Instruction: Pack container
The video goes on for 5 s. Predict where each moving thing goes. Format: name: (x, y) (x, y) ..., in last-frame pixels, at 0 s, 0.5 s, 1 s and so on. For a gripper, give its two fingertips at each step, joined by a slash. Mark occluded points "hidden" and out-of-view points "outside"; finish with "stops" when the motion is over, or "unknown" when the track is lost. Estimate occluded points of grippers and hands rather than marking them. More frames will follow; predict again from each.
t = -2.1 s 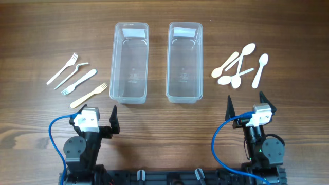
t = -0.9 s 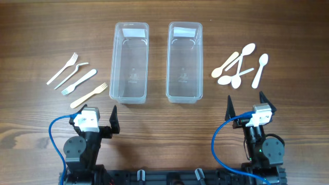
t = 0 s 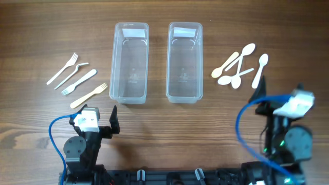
white wide-handled plastic spoon: (260, 71) (260, 71) (260, 71) (260, 71) (260, 71) (261, 71) (276, 41) (186, 51) (178, 79) stops
robot's right gripper: (265, 73)/(299, 81) (260, 40)/(289, 47) (274, 54)/(299, 63) (260, 65)/(278, 71) (253, 65)/(269, 70) (261, 69)/(262, 70) (276, 33)/(277, 34) (184, 50)/(186, 49) (201, 29)/(228, 27) (263, 38)/(281, 47) (247, 65)/(261, 71)

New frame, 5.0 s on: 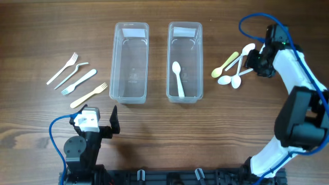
white thin-handled plastic spoon: (238, 73) (230, 72) (230, 74) (230, 74) (230, 74) (230, 74) (230, 74) (231, 75) (235, 51) (195, 53) (190, 71)
robot's right gripper: (247, 65)/(261, 71) (233, 73)/(248, 76) (234, 73)/(249, 77) (237, 65)/(251, 72) (238, 57)/(247, 60) (225, 65)/(236, 68) (224, 67)/(233, 70) (231, 71)/(232, 72) (240, 56)/(240, 56) (188, 51)/(191, 50) (187, 44)/(206, 43)

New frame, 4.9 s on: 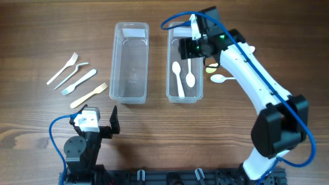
white thin-handled plastic spoon: (238, 55) (238, 55) (238, 55) (238, 55) (238, 55) (238, 56) (238, 57) (238, 59) (243, 55) (223, 41) (192, 40)
robot's right gripper: (180, 49)/(198, 46) (246, 30)/(262, 42) (241, 45)/(250, 57) (239, 47)/(245, 59) (242, 45)/(247, 56) (239, 51)/(243, 59) (240, 55)/(242, 60) (240, 58)/(241, 58) (246, 54)/(246, 55) (233, 28)/(233, 28) (190, 39)/(191, 40)

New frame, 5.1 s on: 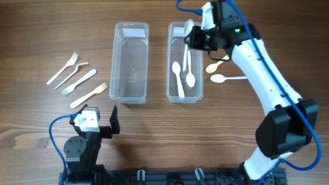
white thin-handled plastic spoon: (187, 42) (186, 53) (185, 64) (185, 67) (185, 67) (185, 67) (185, 67) (184, 67) (180, 68) (180, 69) (182, 70)
pale yellow plastic spoon: (221, 62) (221, 62) (221, 62) (221, 62) (221, 62) (220, 62) (221, 46) (216, 26) (194, 55) (189, 62) (189, 63)
robot's right gripper: (184, 40)/(191, 41) (196, 37)/(208, 40) (224, 42)/(235, 49) (215, 59)/(223, 67) (215, 62)/(220, 68) (216, 63)/(221, 69) (220, 59)/(221, 60) (191, 33)/(192, 33) (179, 56)/(198, 52) (211, 60)/(228, 51) (232, 73)/(243, 58)

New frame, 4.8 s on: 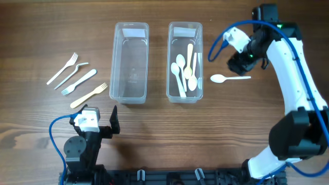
white thin-handled plastic spoon: (228, 78) (228, 78) (228, 78) (226, 70) (217, 43) (202, 39) (187, 58) stops
robot's left gripper: (88, 105)/(115, 107) (88, 105)/(115, 107) (88, 105)/(115, 107) (88, 105)/(115, 107) (88, 105)/(115, 107) (88, 105)/(115, 107) (88, 105)/(115, 107) (88, 105)/(115, 107) (85, 101)/(113, 103) (51, 64)/(81, 54) (61, 75)/(74, 51)
robot's right gripper: (231, 69)/(245, 53) (225, 75)/(232, 60) (226, 83)/(231, 70) (228, 76)/(228, 76) (239, 23)/(240, 23) (189, 47)/(190, 47) (237, 19)/(259, 25) (267, 21)/(290, 31) stops

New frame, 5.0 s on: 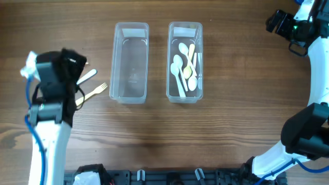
pale yellow plastic fork: (89, 96) (89, 96) (89, 96) (89, 96) (90, 97) (96, 84) (107, 62) (117, 40) (139, 52) (141, 55) (142, 55)
robot's left gripper: (61, 75)/(74, 51) (86, 92)/(82, 67) (98, 101)/(91, 80) (99, 101)/(92, 83) (98, 94)/(97, 92) (93, 89)/(93, 89) (95, 16)/(96, 16) (123, 46)/(124, 46) (114, 45)/(137, 45) (78, 44)/(88, 23) (83, 89)/(77, 75)

